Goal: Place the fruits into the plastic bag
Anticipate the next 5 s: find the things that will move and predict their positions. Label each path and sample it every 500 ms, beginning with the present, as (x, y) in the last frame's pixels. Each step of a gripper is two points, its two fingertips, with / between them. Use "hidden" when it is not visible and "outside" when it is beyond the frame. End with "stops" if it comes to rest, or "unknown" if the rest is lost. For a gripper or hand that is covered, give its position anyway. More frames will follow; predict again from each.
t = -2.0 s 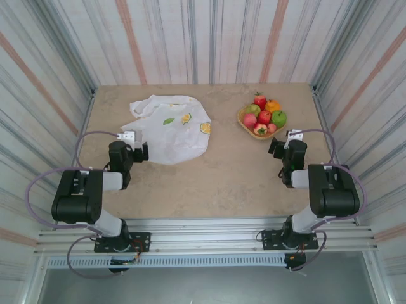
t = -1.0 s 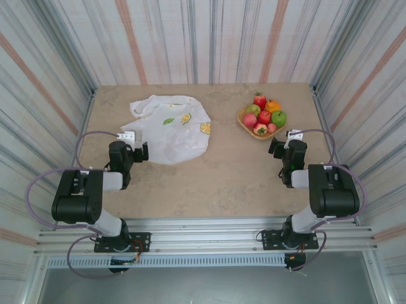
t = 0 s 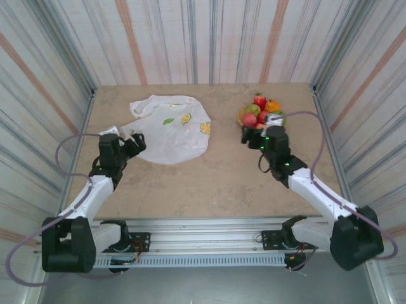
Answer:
white plastic bag with lemon print: (170, 130) (170, 130) (171, 125) (176, 139) (178, 147) (178, 148) (177, 150) (177, 149) (179, 145) (181, 144) (189, 145)
robot's left gripper: (125, 145)/(142, 136) (125, 150)/(139, 138) (150, 146)/(155, 143) (202, 165)/(214, 171) (187, 157)/(203, 169) (158, 149)/(178, 154) (141, 151)/(160, 148) (143, 154)/(162, 150) (143, 153)/(161, 149) (143, 153)/(162, 149) (167, 140)/(187, 150)
robot's right gripper: (244, 127)/(264, 130) (203, 140)/(221, 141) (201, 129)/(210, 130) (198, 110)/(211, 112) (213, 124)/(228, 124) (200, 166)/(214, 154) (175, 177)/(185, 160) (172, 203)/(177, 182) (177, 186)/(179, 181) (189, 169)/(189, 169) (213, 152)/(213, 152)

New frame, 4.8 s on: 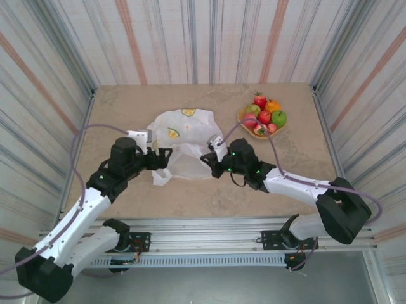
white plastic bag with lemon print: (185, 144) (197, 146) (207, 145) (183, 151) (185, 152) (186, 154) (183, 154) (179, 153) (177, 150) (180, 150) (183, 150)
robot's left gripper: (151, 149)/(171, 150) (172, 134)/(188, 149) (189, 136)/(193, 142) (176, 135)/(176, 135) (170, 140)/(170, 140) (175, 142)/(175, 142) (174, 142)/(175, 142) (168, 146)/(179, 149) (157, 148)/(173, 151) (163, 146)/(168, 147) (156, 126)/(156, 126)
robot's right gripper: (201, 159)/(201, 158) (220, 147)/(220, 147) (223, 140)/(223, 140) (213, 115)/(213, 115) (208, 117)/(221, 116) (215, 145)/(231, 147) (211, 146)/(213, 146) (206, 137)/(206, 137) (205, 137)/(205, 137) (206, 137)/(206, 137) (220, 138)/(220, 138)

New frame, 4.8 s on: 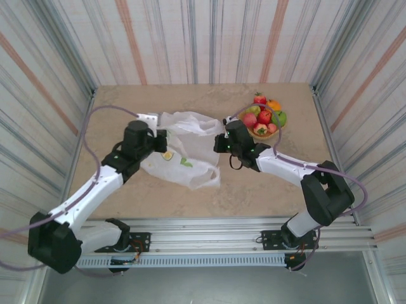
white plastic bag with lemon print: (184, 149) (182, 151) (181, 152) (176, 153) (176, 153) (177, 152) (177, 152) (177, 152) (178, 153) (179, 153) (187, 154)
pink-red peach: (249, 120) (249, 120) (249, 120) (249, 120) (249, 120) (249, 120) (249, 121) (249, 121) (243, 122) (236, 125) (219, 152)
robot's left gripper: (165, 132)/(165, 132) (163, 131)/(163, 131) (164, 135)/(164, 135) (161, 135)/(161, 135) (161, 134)/(161, 134) (163, 134)/(163, 133) (163, 134)/(163, 134) (163, 134)/(163, 134) (164, 135)/(164, 135) (166, 136)/(166, 135) (175, 136)/(175, 136)
robot's right gripper: (216, 139)/(216, 139) (218, 137)/(219, 137) (200, 135)/(216, 134) (219, 132)/(237, 132) (245, 124)/(265, 124) (243, 120)/(261, 116) (243, 122)/(258, 118) (242, 121)/(255, 117) (242, 121)/(253, 118) (233, 120)/(244, 118) (217, 153)/(225, 150)

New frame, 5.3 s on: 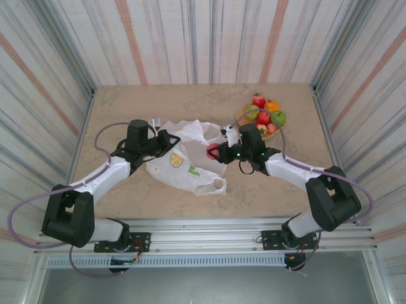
white plastic bag with lemon print: (190, 156) (191, 157) (195, 158) (199, 158) (198, 154) (197, 153) (195, 156) (193, 157) (192, 155) (187, 149) (182, 141)
pink-red peach: (214, 151) (214, 159) (204, 153) (207, 145) (198, 148) (197, 141) (200, 145) (201, 147) (200, 146) (195, 141) (192, 139)
robot's left gripper: (179, 139)/(180, 139) (183, 140)/(183, 139) (189, 141)/(189, 141) (194, 145)/(194, 144) (194, 143)/(194, 143) (185, 144)/(186, 143) (184, 143)/(184, 142) (184, 142)/(185, 142) (184, 141)/(184, 141) (174, 133)/(174, 133) (161, 136)/(161, 136)
robot's right gripper: (209, 152)/(216, 148) (211, 160)/(218, 157) (199, 151)/(207, 149) (200, 145)/(209, 144) (190, 146)/(204, 146) (207, 143)/(223, 142) (216, 141)/(232, 140) (225, 145)/(243, 144) (221, 161)/(228, 162) (216, 142)/(216, 142) (213, 142)/(213, 142)

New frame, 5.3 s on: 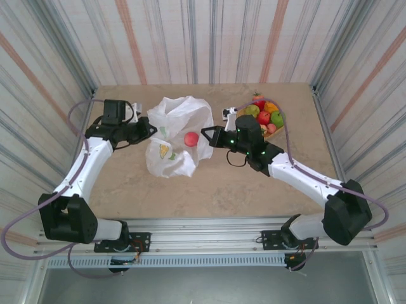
white plastic bag with lemon print: (179, 135) (179, 143) (179, 150) stops
pink-red peach: (192, 139) (185, 141) (179, 144) stops
yellow-green pear: (252, 111) (252, 111) (252, 111) hidden hidden (252, 111) (252, 112) (251, 113) (248, 113) (238, 119) (218, 133)
robot's left gripper: (156, 130)/(156, 130) (156, 129)/(156, 129) (162, 136)/(162, 136) stops
robot's right gripper: (203, 131)/(203, 131) (207, 141)/(207, 141) (208, 144)/(216, 145) (228, 127)/(243, 130) (246, 111)/(264, 110) (247, 108)/(259, 106) (248, 107)/(258, 105) (249, 109)/(256, 108) (248, 109)/(253, 109) (240, 111)/(245, 110) (224, 140)/(228, 140)

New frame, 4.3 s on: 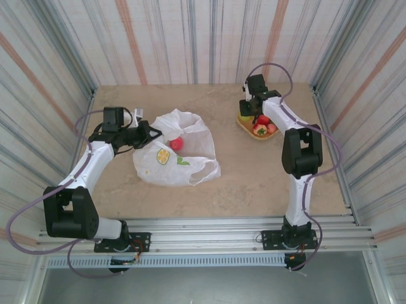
yellow-green pear: (246, 113) (226, 128) (206, 142) (187, 149) (178, 154) (172, 154) hidden hidden hidden hidden hidden
robot's left gripper: (161, 133)/(161, 133) (161, 133)/(161, 133) (163, 135)/(163, 135) (164, 135)/(164, 135) (164, 135)/(164, 135) (165, 136)/(165, 136) (164, 136)/(164, 136) (168, 137)/(168, 137) stops
robot's right gripper: (244, 111)/(249, 110) (236, 125)/(240, 125) (211, 143)/(214, 143) (191, 146)/(195, 146) (175, 152)/(179, 152) (172, 153)/(182, 153) (194, 146)/(207, 146) (200, 141)/(213, 141) (227, 128)/(243, 129) (250, 122)/(269, 124) (248, 124)/(265, 123)

